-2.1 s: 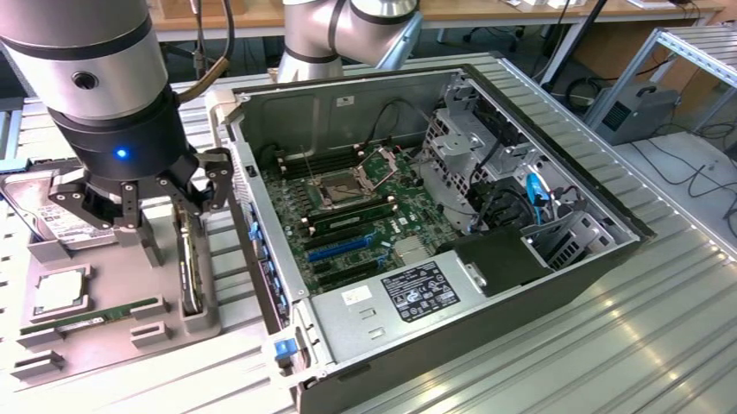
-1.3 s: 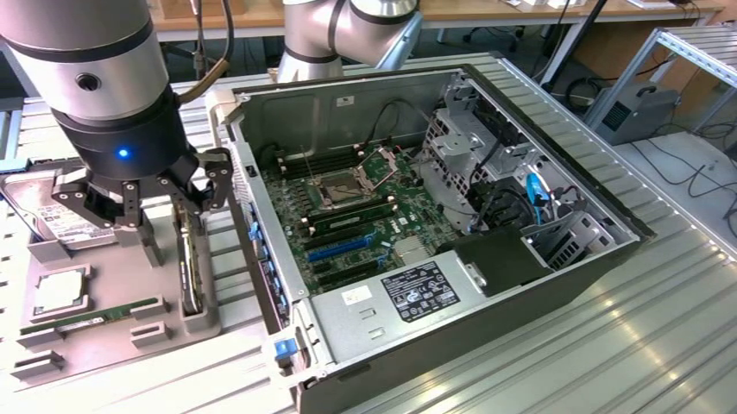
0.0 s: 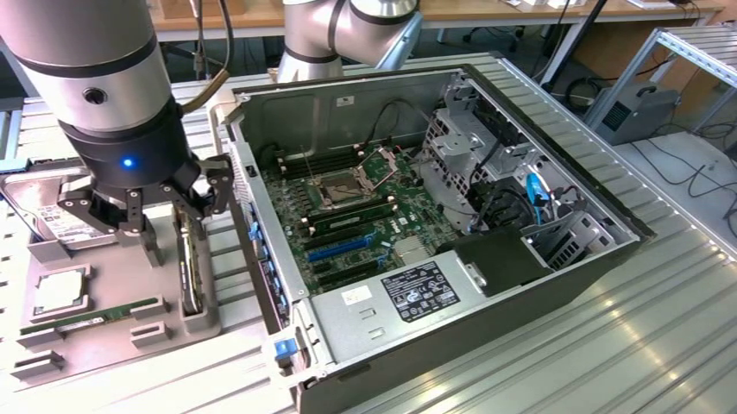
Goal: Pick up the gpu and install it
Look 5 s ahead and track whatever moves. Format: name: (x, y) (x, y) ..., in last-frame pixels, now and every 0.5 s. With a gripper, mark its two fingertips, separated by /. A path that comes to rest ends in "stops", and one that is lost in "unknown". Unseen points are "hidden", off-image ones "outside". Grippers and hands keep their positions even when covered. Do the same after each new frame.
gripper: (200, 234)/(155, 243) (201, 236)/(156, 245) (202, 238)/(157, 247) (202, 240)/(159, 250) (203, 243)/(160, 252) (204, 244)/(160, 253) (204, 246)/(161, 255) stops

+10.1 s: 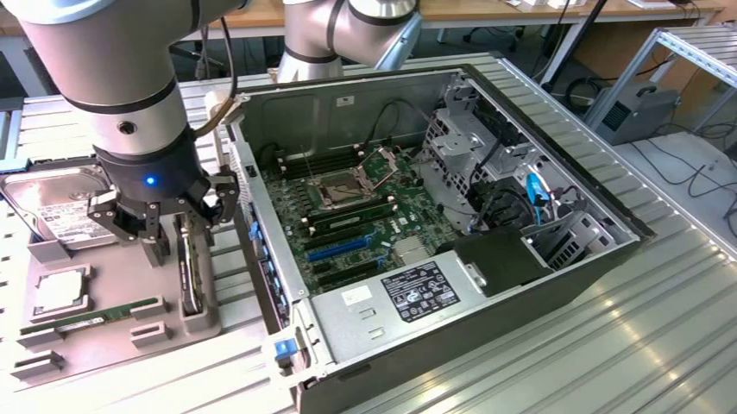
gripper: (209, 241)/(169, 249) (208, 238)/(169, 246) (205, 239)/(165, 247) (205, 242)/(166, 250) (206, 243)/(167, 252) (206, 245)/(167, 253) (206, 245)/(167, 253) (199, 247)/(175, 252) stops

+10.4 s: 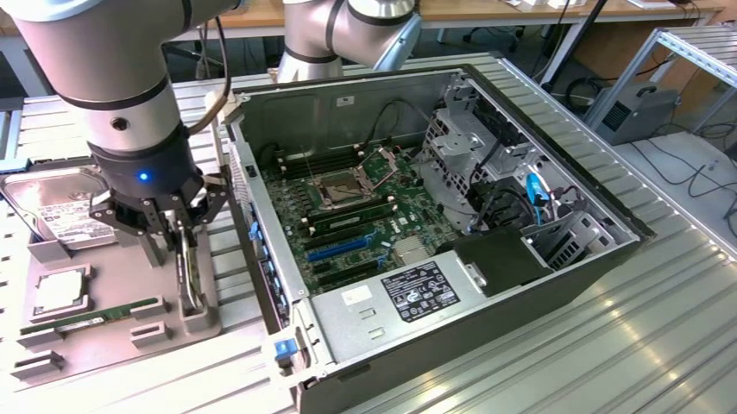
graphics card: (187, 259) (187, 258) (187, 257) (186, 256) (186, 254) (184, 251) (182, 248) (180, 244) stops
gripper: (192, 241)/(177, 244) (192, 240)/(177, 243) (192, 239)/(176, 242) (191, 238)/(176, 241) (191, 237)/(175, 240) (188, 230)/(173, 233) (186, 223)/(170, 227) (184, 216)/(167, 219) stops

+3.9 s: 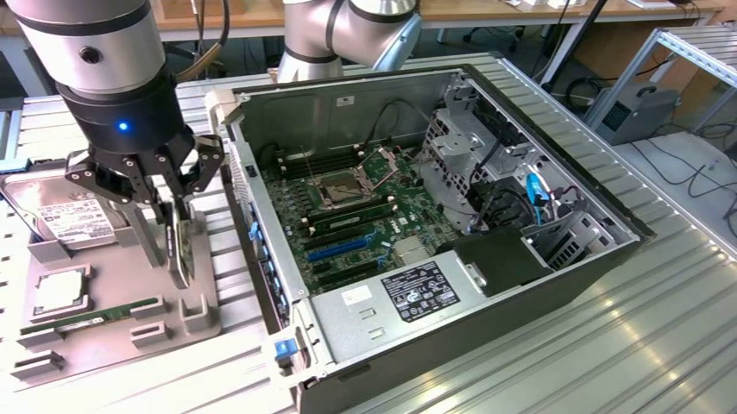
gripper: (183, 214)/(166, 217) (182, 213)/(166, 216) (182, 211)/(165, 214) (181, 210)/(164, 213) (181, 207)/(164, 210) (180, 206)/(163, 209) (179, 204)/(162, 207) stops

